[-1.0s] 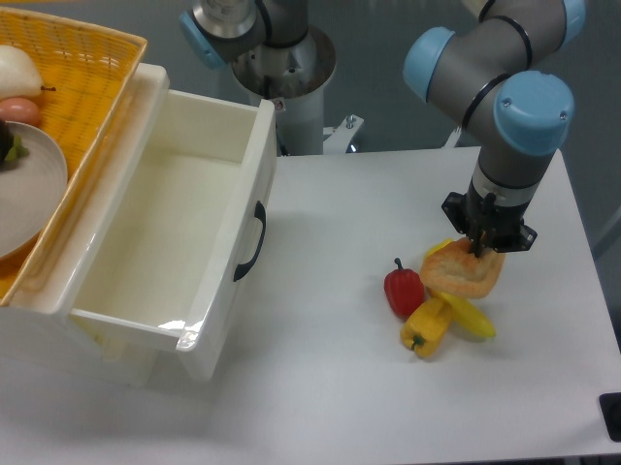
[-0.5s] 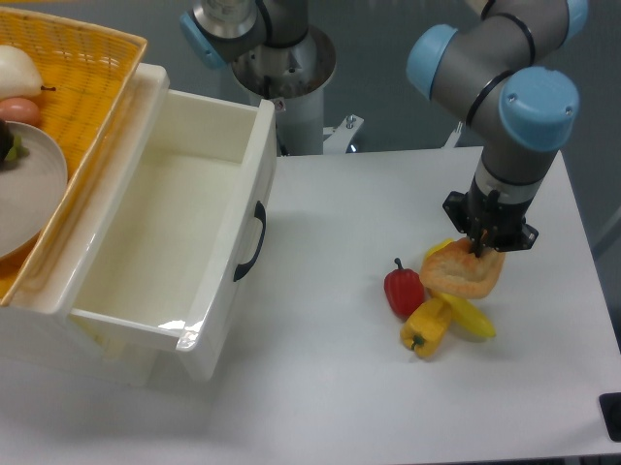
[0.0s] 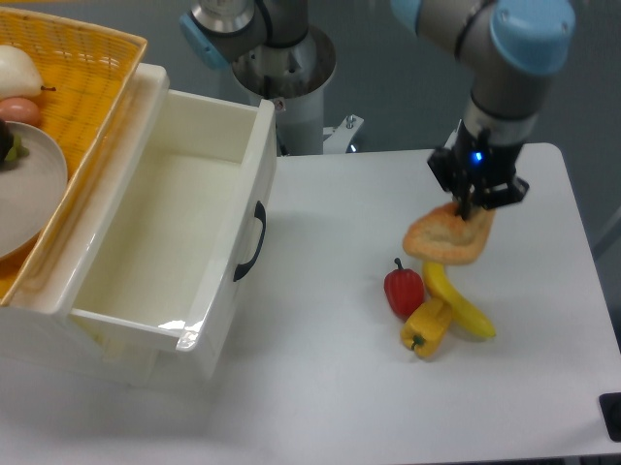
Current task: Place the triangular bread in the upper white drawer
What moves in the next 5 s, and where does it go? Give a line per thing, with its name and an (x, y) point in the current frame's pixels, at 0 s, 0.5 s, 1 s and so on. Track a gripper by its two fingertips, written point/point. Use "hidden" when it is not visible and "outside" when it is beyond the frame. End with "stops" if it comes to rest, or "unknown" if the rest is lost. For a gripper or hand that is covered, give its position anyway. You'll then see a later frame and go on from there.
triangular bread: (450, 233) (403, 203) (308, 189) (233, 199) (203, 213) (180, 213) (160, 206) (164, 214) (170, 222) stops
gripper: (453, 220)/(453, 220) (405, 187)/(405, 187) (303, 171)/(303, 171) (221, 180)/(221, 180) (198, 197)/(198, 197) (190, 218)/(189, 217) (205, 230)/(168, 197) (241, 234)/(194, 201) (354, 215)/(295, 199) (420, 235)/(361, 218) (460, 271)/(411, 240)

